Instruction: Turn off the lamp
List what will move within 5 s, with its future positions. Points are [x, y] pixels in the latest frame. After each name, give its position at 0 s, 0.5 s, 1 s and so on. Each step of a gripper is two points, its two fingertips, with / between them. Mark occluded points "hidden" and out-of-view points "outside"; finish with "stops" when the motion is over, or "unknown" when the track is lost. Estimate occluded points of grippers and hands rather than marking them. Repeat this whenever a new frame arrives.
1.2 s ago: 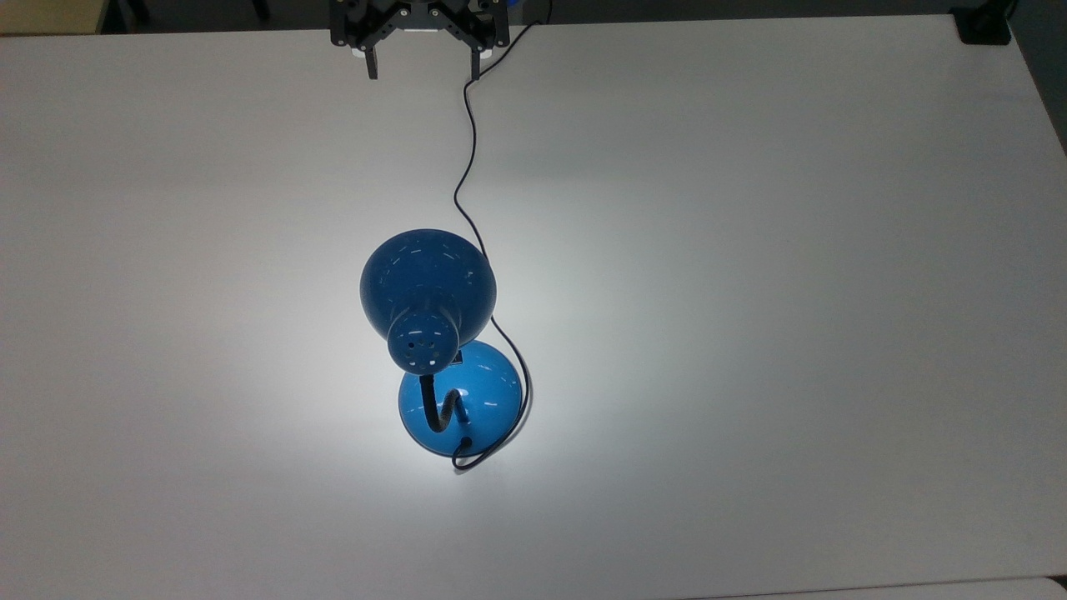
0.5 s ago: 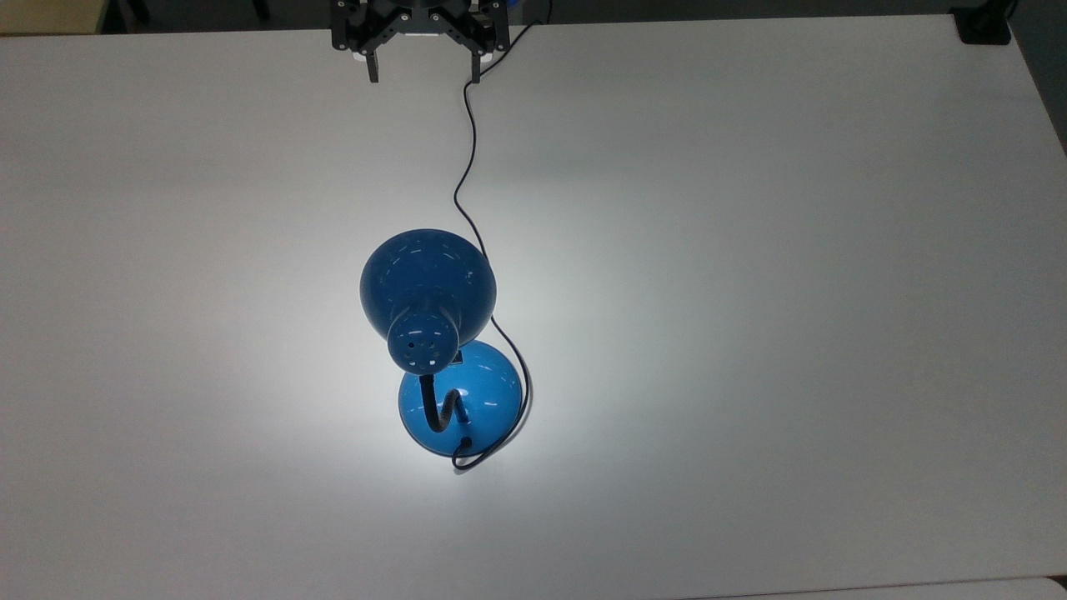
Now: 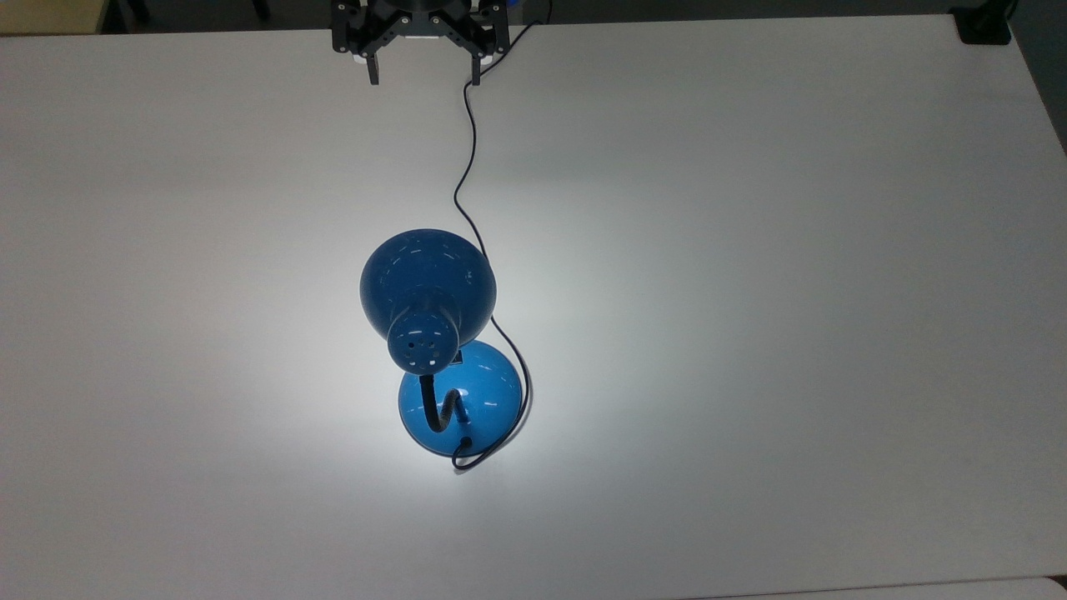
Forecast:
black robot gripper: [375, 83]/[475, 83] [387, 88]/[464, 88] [410, 93]/[442, 93] [426, 126]/[434, 126] [433, 198]/[441, 198] [438, 280]/[446, 280] [442, 324]/[450, 324] [446, 342]/[453, 342] [448, 349]/[455, 349] [448, 353]/[455, 353] [448, 341]/[455, 341]

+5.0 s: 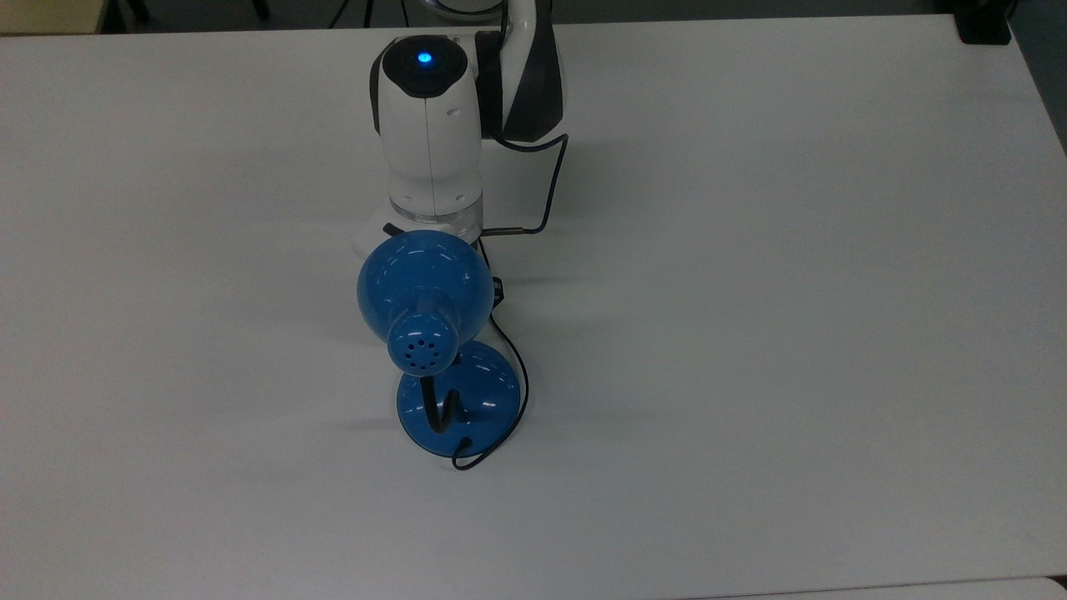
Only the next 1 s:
black robot gripper: [448, 345]/[455, 345] [441, 288]/[449, 288] [433, 177]/[442, 177]

